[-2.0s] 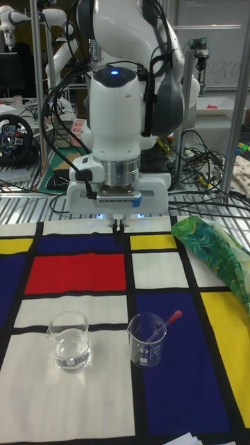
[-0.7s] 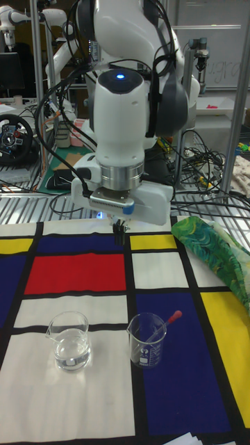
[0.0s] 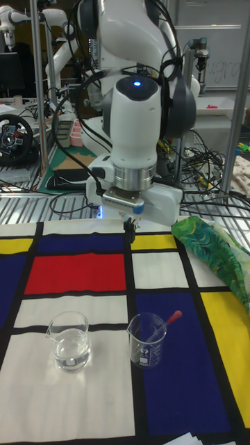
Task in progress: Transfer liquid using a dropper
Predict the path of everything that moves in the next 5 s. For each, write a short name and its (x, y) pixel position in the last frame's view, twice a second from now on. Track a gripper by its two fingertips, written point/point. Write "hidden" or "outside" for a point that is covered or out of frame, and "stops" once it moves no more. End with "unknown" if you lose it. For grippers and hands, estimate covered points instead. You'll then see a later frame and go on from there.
robot gripper: (128, 242)/(132, 243) (127, 241)/(131, 242) (127, 239)/(130, 241) (127, 240)/(131, 241) (130, 242)/(134, 243) (143, 250)/(147, 252) (157, 259)/(161, 261) (160, 262)/(164, 263) (164, 266)/(168, 267) (170, 272)/(175, 274) (177, 278)/(181, 280)

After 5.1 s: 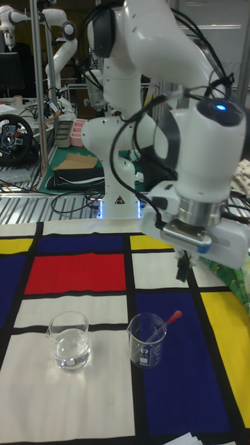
robot gripper: (179, 279)/(183, 281) (184, 290)/(188, 292) (186, 297)/(191, 300) (182, 297)/(193, 303) (178, 297)/(195, 307) (175, 298)/(197, 311) (171, 298)/(199, 314) (167, 298)/(201, 318) (163, 298)/(202, 322) (162, 299)/(202, 324) (162, 301)/(201, 326)

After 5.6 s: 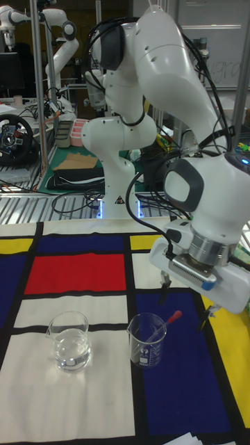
glass dropper with red bulb: (157, 334) (157, 334) (157, 334) (157, 334) (155, 323) (153, 310) (149, 298) (145, 294) (140, 289) (134, 289) (126, 291)
robot gripper: (161, 303)/(200, 329) (166, 307)/(194, 326) (171, 311)/(189, 322) (176, 314)/(183, 319) (173, 303)/(178, 306) (168, 287)/(173, 290) (163, 275)/(169, 277) (158, 271)/(164, 273) (153, 267)/(159, 269) (146, 267)/(152, 268) (138, 269)/(144, 270)

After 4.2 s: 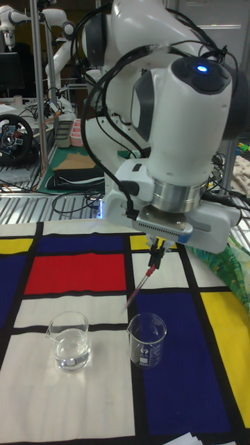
glass dropper with red bulb: (139, 288) (131, 290) (123, 292) (107, 293) (93, 295) (92, 300) (92, 300) (93, 300) (93, 300) (81, 293) (77, 294)
robot gripper: (151, 266)/(157, 267) (143, 268)/(149, 269) (135, 269)/(141, 271) (120, 270)/(125, 271) (105, 271)/(111, 272) (100, 276)/(106, 276) (101, 276)/(107, 277) (103, 277)/(108, 277) (104, 277)/(109, 278) (90, 273)/(95, 274) (85, 275)/(90, 275)

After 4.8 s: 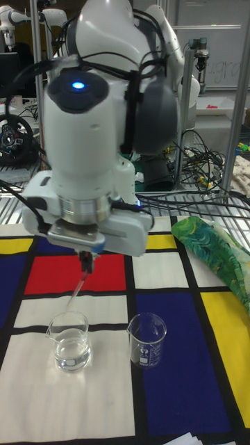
glass dropper with red bulb: (77, 291) (78, 299) (80, 307) (83, 313) (83, 319) (82, 324) (80, 330) (79, 335) (78, 340) (77, 342) (76, 343)
robot gripper: (84, 272)/(90, 273) (85, 279)/(90, 279) (86, 285)/(91, 285) (88, 291)/(93, 291) (86, 294)/(96, 294) (82, 294)/(98, 295) (77, 293)/(101, 296) (73, 293)/(103, 296) (69, 293)/(106, 297) (67, 296)/(105, 300) (68, 303)/(100, 306)

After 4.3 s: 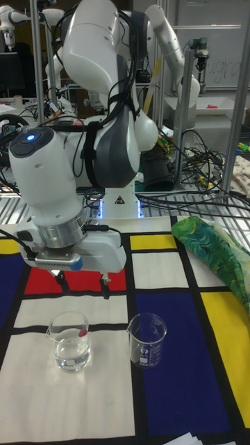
glass dropper with red bulb: (77, 342) (76, 343) (75, 343) (74, 344) (73, 344) (73, 345) (72, 346) (70, 346) (70, 345) (70, 342) (69, 338)
robot gripper: (67, 293)/(107, 298) (67, 300)/(102, 304) (68, 307)/(97, 310) (68, 313)/(92, 316) (69, 320)/(87, 322) (70, 327)/(82, 328) (70, 333)/(77, 335) (67, 337)/(73, 338) (66, 334)/(72, 335) (66, 330)/(72, 330) (66, 325)/(72, 326)

